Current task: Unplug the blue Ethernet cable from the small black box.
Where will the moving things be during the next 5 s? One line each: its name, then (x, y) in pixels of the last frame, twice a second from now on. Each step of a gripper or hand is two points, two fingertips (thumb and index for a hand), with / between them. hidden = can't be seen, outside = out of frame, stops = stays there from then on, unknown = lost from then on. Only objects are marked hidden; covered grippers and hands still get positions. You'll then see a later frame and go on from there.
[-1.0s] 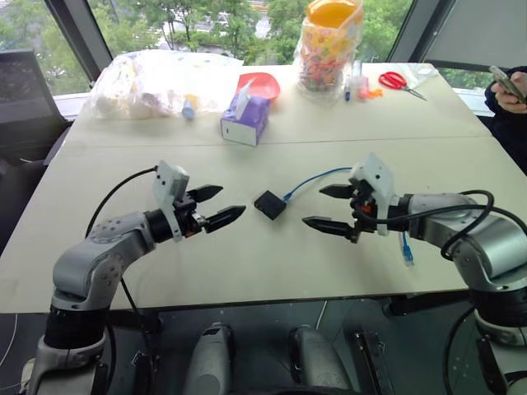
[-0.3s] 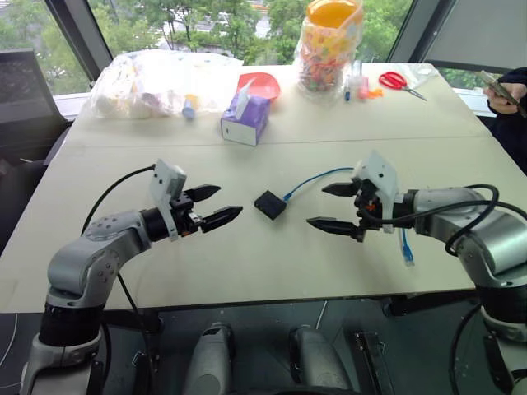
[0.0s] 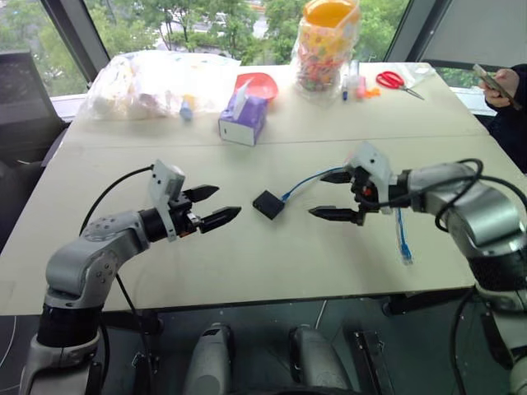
small black box: (269, 205) (269, 205) (269, 205) (266, 193) (250, 171) (246, 168) (242, 172) (234, 176) (229, 178) stops
blue Ethernet cable: (364, 179) (364, 179) (364, 179) hidden (354, 189) (352, 189) (350, 192) (345, 196) (342, 199) stops
left gripper: (219, 188)/(242, 207) (216, 190)/(238, 211) (213, 190)/(238, 211) (211, 186)/(236, 206) (231, 161)/(252, 177) (248, 167)/(261, 179) (249, 173)/(258, 183) (241, 177)/(250, 189) (236, 179)/(244, 193) stops
right gripper: (319, 179)/(308, 211) (283, 177)/(288, 208) (278, 188)/(289, 210) (278, 189)/(283, 194) (267, 169)/(268, 175) (264, 167)/(266, 173) (262, 172)/(263, 180) (256, 178)/(254, 193) (252, 183)/(248, 197) (251, 185)/(247, 194) (249, 186)/(247, 193)
human hand: (495, 77)/(479, 84) (490, 73)/(475, 80) (488, 77)/(473, 84) (482, 80)/(466, 86) (489, 85)/(473, 90) (489, 83)/(474, 88) (489, 83)/(475, 90) (491, 82)/(477, 89) stops

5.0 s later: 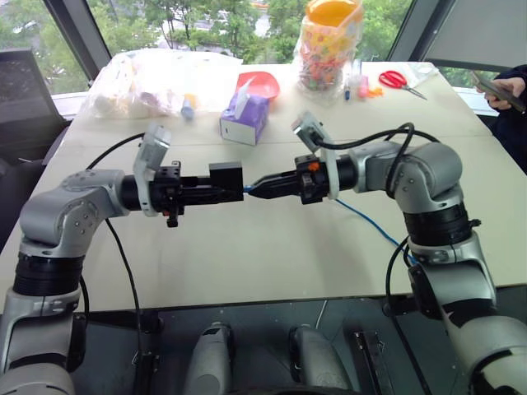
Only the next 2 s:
small black box: (226, 181) (207, 179) (225, 178) (250, 175) (248, 188)
blue Ethernet cable: (339, 202) (367, 199) (379, 186) stops
left gripper: (234, 181)/(241, 196) (213, 179)/(221, 193) (231, 177)/(236, 189) (250, 172)/(257, 184) (248, 180)/(258, 197)
right gripper: (249, 186)/(247, 193) (277, 173)/(275, 179) (304, 137)/(287, 147) (331, 147)/(306, 160) (335, 158)/(309, 170)

